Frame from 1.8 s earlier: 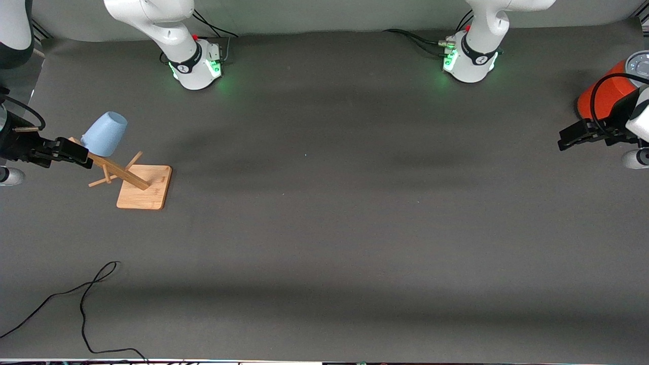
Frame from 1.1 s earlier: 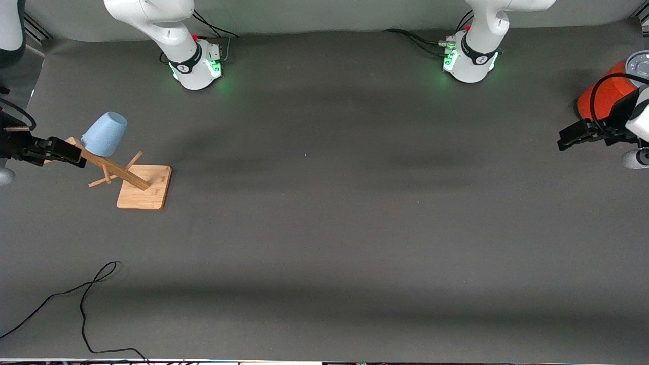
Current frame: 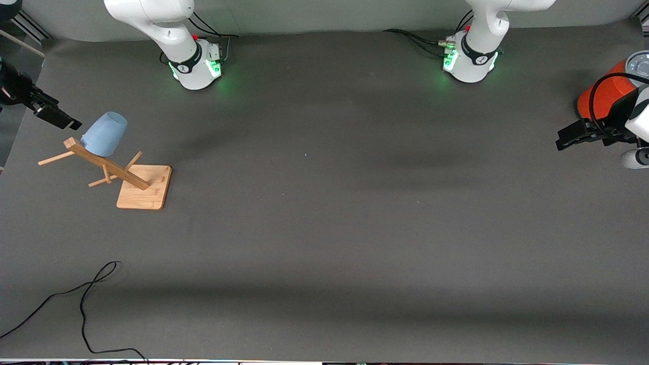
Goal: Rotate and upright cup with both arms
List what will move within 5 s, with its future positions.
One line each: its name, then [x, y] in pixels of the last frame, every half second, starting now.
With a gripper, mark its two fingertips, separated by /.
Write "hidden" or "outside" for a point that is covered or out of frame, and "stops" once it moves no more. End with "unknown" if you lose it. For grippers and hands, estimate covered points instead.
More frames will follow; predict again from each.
light blue cup: [104, 134] [104, 134] [104, 134] [104, 134] [104, 124] [132, 105] [208, 110] [296, 124] [351, 142] [363, 158] [365, 165]
robot's right gripper: [57, 106]/[78, 126] [84, 116]/[102, 137] [95, 127]/[111, 147] [98, 129]/[112, 146] [96, 123]/[110, 141] [120, 100]/[133, 120] [201, 82]/[211, 105] [302, 107]/[308, 132] [347, 134]/[350, 156] [355, 152]/[357, 172] [357, 155]/[359, 176]

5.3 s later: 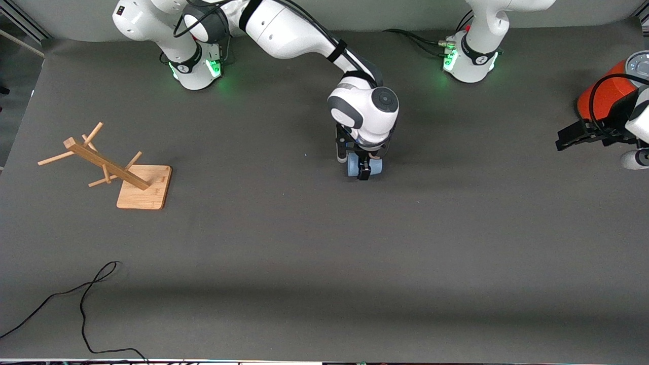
robot's left gripper: [560, 147]/[602, 142] [560, 147]/[602, 142] [559, 146]/[601, 142] [557, 144]/[599, 140] [553, 143]/[595, 140] [488, 141]/[530, 135] [379, 162]/[415, 153] [335, 172]/[363, 167] [338, 176]/[362, 176] [351, 172]/[371, 177] [362, 174]/[370, 177]
robot's right gripper: [358, 155]/[359, 178] [357, 144]/[360, 169] [307, 117]/[317, 147] [182, 128]/[206, 159] [88, 145]/[120, 164] [50, 165]/[88, 169] [46, 178]/[85, 174] [44, 177]/[84, 173] [47, 176]/[87, 172] [47, 176]/[87, 172] [51, 171]/[90, 167]

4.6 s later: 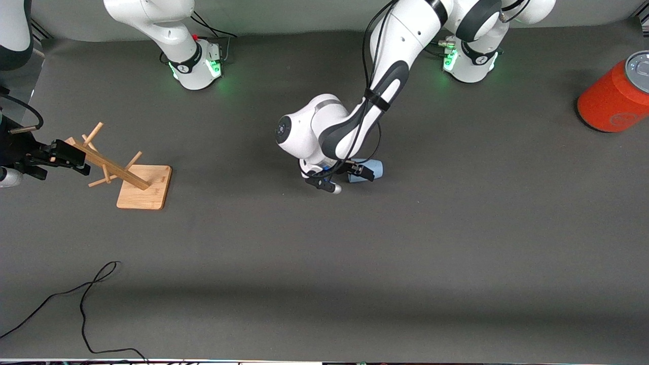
light blue cup: [365, 170] [371, 168] [385, 169] [399, 170] [413, 171] [390, 182] [367, 187] [364, 182] stops
robot's left gripper: [353, 172]/[372, 178] [366, 174]/[370, 176] [384, 174]/[386, 174] [468, 172]/[471, 172] [433, 171]/[436, 171] [394, 186]/[397, 185] [377, 187]/[379, 186] [371, 186]/[379, 184] [369, 188]/[396, 176] [419, 201]/[452, 189] [509, 193]/[548, 183]

